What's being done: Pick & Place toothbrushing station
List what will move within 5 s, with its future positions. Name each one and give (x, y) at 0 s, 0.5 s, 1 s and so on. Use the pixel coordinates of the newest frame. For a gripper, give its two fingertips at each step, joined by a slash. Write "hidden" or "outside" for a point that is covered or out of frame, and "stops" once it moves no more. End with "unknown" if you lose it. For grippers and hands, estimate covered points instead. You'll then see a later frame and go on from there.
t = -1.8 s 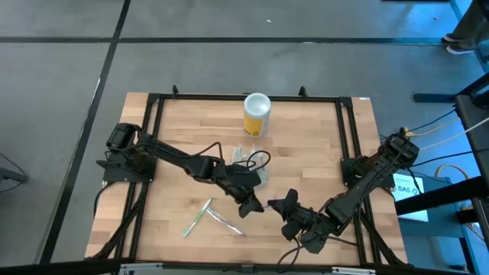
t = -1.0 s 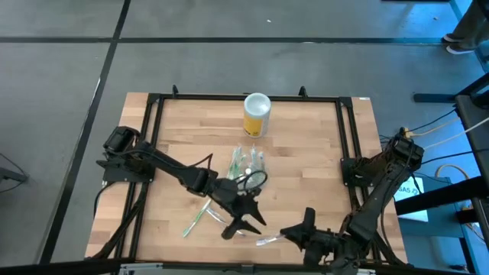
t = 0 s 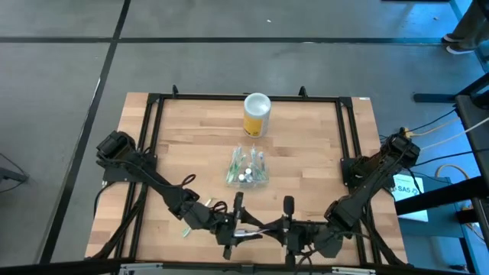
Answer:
wrapped purple toothbrush: (258, 232) (258, 236) (259, 238) (260, 237) (261, 232) (256, 216) (242, 186) (232, 162) (238, 163) stops
robot's left gripper: (265, 227)/(262, 236) (261, 230)/(259, 239) (261, 233)/(259, 242) (260, 237)/(259, 242) (260, 237)/(260, 238) (251, 223)/(251, 224) (229, 166)/(229, 166) (232, 164)/(232, 164) (236, 165)/(236, 166) (238, 169)/(238, 170) (238, 170)/(238, 172)
robot's right gripper: (260, 230)/(260, 228) (261, 232)/(261, 231) (262, 236)/(262, 234) (262, 233)/(262, 232) (262, 237)/(262, 228) (267, 235)/(273, 211) (271, 228)/(280, 206) (271, 228)/(280, 205) (271, 233)/(278, 208) stops

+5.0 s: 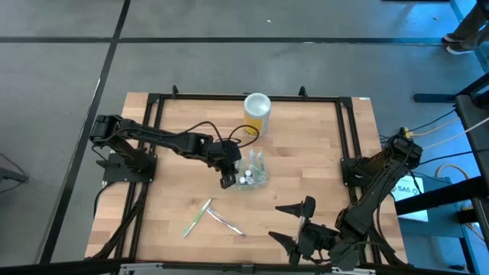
robot's left gripper: (238, 170)/(238, 172) (235, 169)/(236, 175) (233, 169)/(234, 177) (215, 185)/(215, 192) (201, 207)/(202, 214) (202, 226)/(204, 233) (195, 225)/(198, 230) (192, 221)/(194, 225) (193, 221)/(195, 225) (193, 217)/(198, 225) (192, 217)/(199, 225)
robot's right gripper: (269, 232)/(276, 208) (267, 231)/(272, 207) (267, 231)/(272, 207) (267, 233)/(271, 210) (274, 266)/(266, 242) (277, 273)/(267, 246) (272, 266)/(266, 237) stops

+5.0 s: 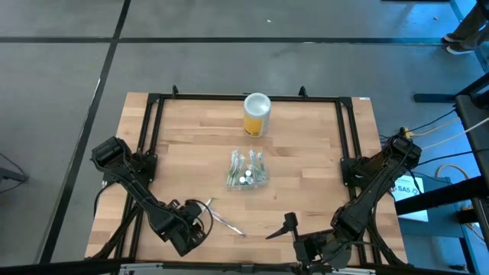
wrapped green toothbrush: (197, 218) (197, 218) (197, 218) (197, 217) (203, 215) (217, 206) (233, 197) (239, 191) (245, 196) stops
robot's left gripper: (192, 217)/(199, 225) (189, 219)/(196, 226) (187, 221)/(192, 226) (189, 224)/(189, 224) (189, 222)/(189, 222) (209, 220)/(209, 220) (223, 209)/(223, 209) (232, 202)/(232, 203) (236, 207)/(236, 207) stops
robot's right gripper: (272, 266)/(266, 238) (271, 264)/(266, 238) (271, 264)/(266, 237) (273, 267)/(266, 240) (271, 265)/(265, 240) (261, 244)/(259, 227) (256, 218)/(257, 208) (251, 198)/(249, 195) (248, 192)/(246, 189) stops

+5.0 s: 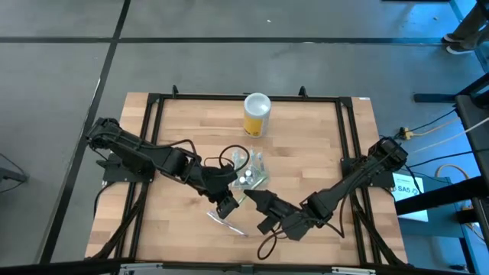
wrapped green toothbrush: (247, 195) (249, 195) (254, 202) (268, 192) (282, 182) (299, 167) (288, 170) (272, 170) (261, 168) (259, 168) (258, 168)
robot's left gripper: (238, 205)/(238, 205) (240, 204)/(241, 206) (242, 199)/(244, 204) (238, 188)/(239, 199) (225, 165)/(228, 174) (216, 171)/(219, 180) (220, 180)/(222, 186) (233, 185)/(234, 192) (233, 190)/(234, 196) stops
robot's right gripper: (246, 191)/(245, 191) (247, 188)/(247, 188) (254, 195)/(254, 195) (272, 197)/(273, 195) (281, 183)/(282, 181) (301, 163)/(302, 161) (288, 171)/(288, 169) (265, 170)/(266, 168) (259, 170)/(260, 168) (260, 171)/(260, 169) (258, 176)/(260, 169)

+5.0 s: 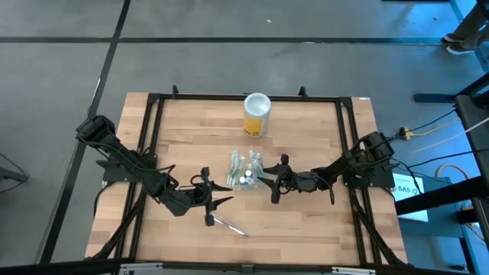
robot's left gripper: (233, 190)/(234, 196) (233, 192)/(234, 198) (233, 192)/(234, 198) (233, 196)/(233, 202) (224, 217)/(222, 223) (221, 219)/(220, 225) (221, 221)/(218, 229) (222, 215)/(216, 229) (222, 216)/(217, 230) (222, 213)/(218, 228) (220, 214)/(218, 225)
robot's right gripper: (258, 176)/(260, 169) (256, 181)/(260, 168) (257, 182)/(261, 170) (262, 183)/(266, 170) (265, 190)/(268, 177) (265, 191)/(268, 178) (265, 191)/(267, 178) (265, 192)/(267, 179) (265, 193)/(267, 181) (264, 199)/(264, 187) (266, 206)/(266, 195)

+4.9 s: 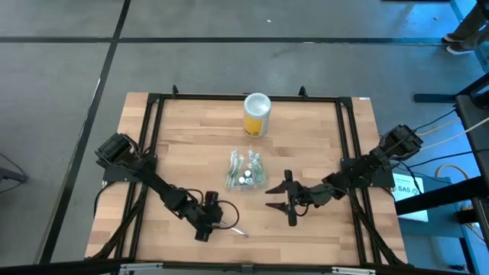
wrapped purple toothbrush: (227, 225) (226, 225) (225, 225) (228, 221) (240, 217) (247, 213) (253, 209) (259, 205) stops
robot's left gripper: (221, 213)/(218, 226) (218, 219)/(217, 219) (210, 222)/(210, 223) (219, 216)/(219, 216) (236, 209)/(236, 209) (245, 209)/(245, 208) (252, 202)/(252, 202) (256, 197)/(255, 197) (255, 198)/(255, 198) (256, 200)/(254, 199) (258, 205)/(254, 206)
robot's right gripper: (266, 203)/(265, 192) (269, 214)/(267, 205) (271, 221)/(268, 213) (265, 227)/(260, 214) (258, 220)/(255, 206) (257, 217)/(255, 203) (257, 217)/(255, 204) (257, 215)/(255, 205) (256, 210)/(255, 206) stops

